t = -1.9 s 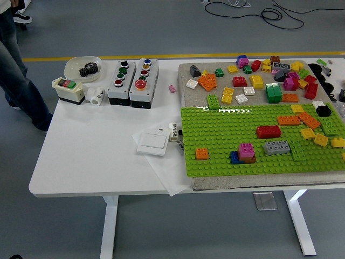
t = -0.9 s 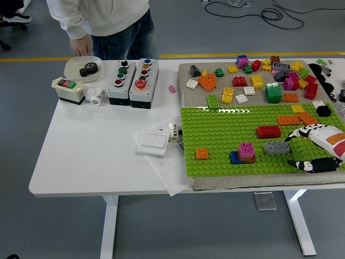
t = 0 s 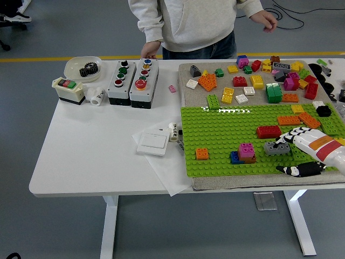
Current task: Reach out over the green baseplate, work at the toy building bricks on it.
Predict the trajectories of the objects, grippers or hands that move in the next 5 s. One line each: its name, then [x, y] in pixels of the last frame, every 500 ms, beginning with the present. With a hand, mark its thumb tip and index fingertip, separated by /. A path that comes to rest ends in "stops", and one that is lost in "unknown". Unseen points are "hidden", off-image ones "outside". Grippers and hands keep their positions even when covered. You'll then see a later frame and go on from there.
five-fingered robot hand: [277, 168]/[274, 147] [275, 171]/[272, 151] [273, 174]/[271, 153] [274, 175]/[271, 154] [275, 174]/[273, 153] [275, 170]/[273, 151] [273, 167]/[271, 147] [272, 162]/[271, 143] [274, 164]/[272, 144] [275, 166]/[273, 146] [272, 168]/[270, 146]
human hand on the left: [155, 59]/[149, 63] [159, 62]/[150, 62] [161, 63]/[151, 62] [161, 64]/[151, 63] [161, 64]/[151, 63] [161, 64]/[151, 63] [161, 64]/[151, 63] [161, 64]/[151, 63] [161, 64]/[151, 63] [162, 60]/[151, 59] [224, 97]/[217, 105]
human hand on the right: [270, 27]/[274, 29] [260, 68]/[266, 78] [255, 93]/[263, 105] [255, 99]/[263, 111] [254, 99]/[263, 111] [254, 99]/[263, 111] [254, 99]/[263, 111] [253, 97]/[263, 110] [267, 118]/[284, 122] [276, 122]/[295, 125] [273, 121]/[288, 127]

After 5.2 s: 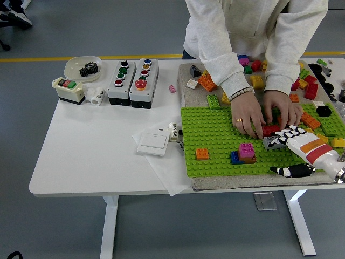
long red brick: [268, 131] [265, 121] [263, 117] [263, 116] [262, 116] [262, 115] [261, 114] [261, 114] [261, 114] stops
pink, blue and brown brick stack: [244, 154] [244, 154] [244, 154] [244, 154] [244, 154] [244, 154] [244, 152] [239, 130] [225, 89] [236, 106] [240, 120]
five-fingered robot hand: [271, 168]/[268, 146] [270, 166]/[268, 141] [271, 165]/[268, 138] [275, 165]/[272, 135] [274, 165]/[272, 134] [272, 168]/[269, 138] [271, 170]/[267, 140] [269, 170]/[266, 141] [268, 170]/[264, 141] [267, 170]/[262, 141] [266, 171]/[261, 142]
human hand on the left: [265, 124]/[261, 138] [259, 114]/[256, 122] [257, 109]/[253, 121] [256, 110]/[256, 120] [256, 110]/[256, 120] [250, 124]/[249, 137] [241, 140]/[240, 158] [235, 120]/[238, 134] [224, 80]/[225, 92] [237, 97]/[237, 109] [243, 110]/[242, 123]
human hand on the right: [270, 121]/[282, 128] [270, 111]/[279, 119] [270, 106]/[279, 114] [269, 105]/[278, 113] [272, 105]/[278, 113] [265, 101]/[269, 109] [249, 98]/[253, 107] [234, 109]/[240, 121] [259, 95]/[263, 105] [255, 98]/[262, 109] [255, 101]/[264, 112]

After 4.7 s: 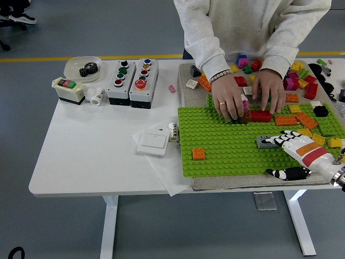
long red brick: [260, 116] [260, 117] [260, 117] [260, 117] [260, 117] [260, 117] [265, 123] stops
pink, blue and brown brick stack: [240, 113] [240, 124] [243, 127] stops
five-fingered robot hand: [266, 170]/[262, 141] [266, 172]/[261, 142] [266, 172]/[261, 143] [266, 168]/[261, 140] [271, 160]/[268, 131] [272, 150]/[272, 122] [274, 142]/[276, 115] [280, 135]/[281, 108] [279, 125]/[279, 101] [273, 125]/[271, 103] [269, 127]/[266, 107]
human hand on the left: [241, 104]/[241, 116] [244, 115]/[243, 128] [246, 119]/[245, 132] [246, 119]/[245, 132] [227, 86]/[218, 92] [175, 54]/[170, 58] [158, 51]/[155, 54] [156, 56]/[148, 57] [155, 60]/[145, 59] [184, 60]/[177, 62] [223, 96]/[223, 106]
human hand on the right: [254, 98]/[263, 110] [256, 103]/[265, 114] [256, 103]/[264, 114] [256, 103]/[265, 114] [256, 103]/[266, 113] [265, 111]/[270, 121] [272, 111]/[287, 121] [272, 79]/[285, 87] [259, 57]/[266, 60] [240, 72]/[247, 81] [231, 89]/[238, 103]

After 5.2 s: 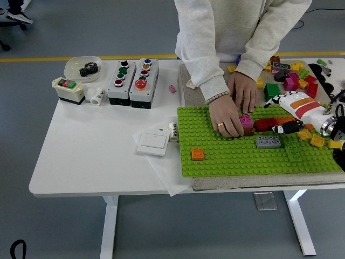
pink, blue and brown brick stack: [243, 126] [235, 105] stops
five-fingered robot hand: [269, 128]/[265, 107] [268, 132]/[263, 110] [267, 132]/[262, 112] [268, 130]/[266, 114] [267, 131]/[265, 115] stops
human hand on the left: [239, 120]/[242, 134] [232, 99]/[234, 113] [227, 94]/[227, 107] [194, 62]/[190, 70] [174, 51]/[172, 60] [162, 50]/[163, 57] [146, 55]/[142, 55] [139, 58]/[132, 57] stops
human hand on the right: [230, 96]/[237, 110] [241, 96]/[249, 107] [240, 92]/[248, 104] [243, 85]/[249, 94] [241, 96]/[254, 112] [238, 80]/[247, 93] [262, 61]/[266, 66] [271, 54]/[274, 55] [261, 58]/[265, 58] [263, 59]/[268, 59] [263, 59]/[268, 59]

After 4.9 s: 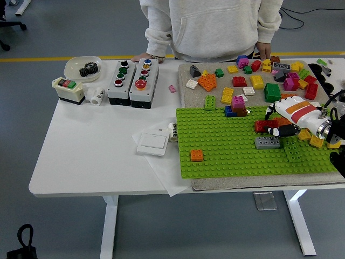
five-fingered robot hand: [264, 127]/[266, 119] [265, 127]/[263, 114] [265, 131]/[261, 112] [268, 130]/[264, 110] [267, 131]/[264, 115] [269, 130]/[266, 117] [268, 130]/[265, 119] [267, 130]/[264, 119] [266, 131]/[263, 120] [266, 131]/[265, 119] [264, 128]/[264, 117]
human hand on the right: [263, 59]/[268, 59] [263, 59]/[268, 59] [263, 59]/[268, 59] [263, 59]/[268, 59] [263, 59]/[268, 59] [263, 59]/[268, 59] [263, 59]/[268, 59] [263, 59]/[268, 59] [263, 59]/[268, 59] [263, 59]/[267, 58] [248, 70]/[253, 80]

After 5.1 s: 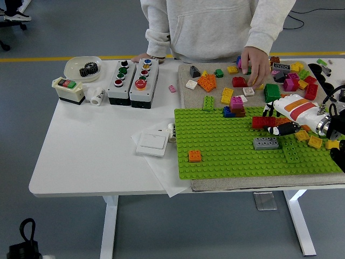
long red brick: [264, 122] [268, 115] [281, 105] [289, 110] [287, 132] [287, 134] [287, 134] [288, 134] [285, 129] [285, 128] [284, 131]
five-fingered robot hand: [264, 127]/[264, 116] [268, 119]/[270, 109] [280, 109]/[284, 100] [289, 108]/[295, 101] [291, 111]/[296, 107] [287, 120]/[292, 112] [290, 135]/[293, 122] [293, 140]/[294, 126] [292, 137]/[294, 122] stops
human hand on the right: [245, 73]/[250, 85] [238, 89]/[248, 103] [237, 93]/[248, 107] [236, 93]/[248, 107] [236, 93]/[248, 107] [238, 92]/[250, 106] [250, 86]/[263, 99] [269, 125]/[294, 124] [272, 129]/[298, 126] [270, 127]/[299, 124] [267, 125]/[302, 126]

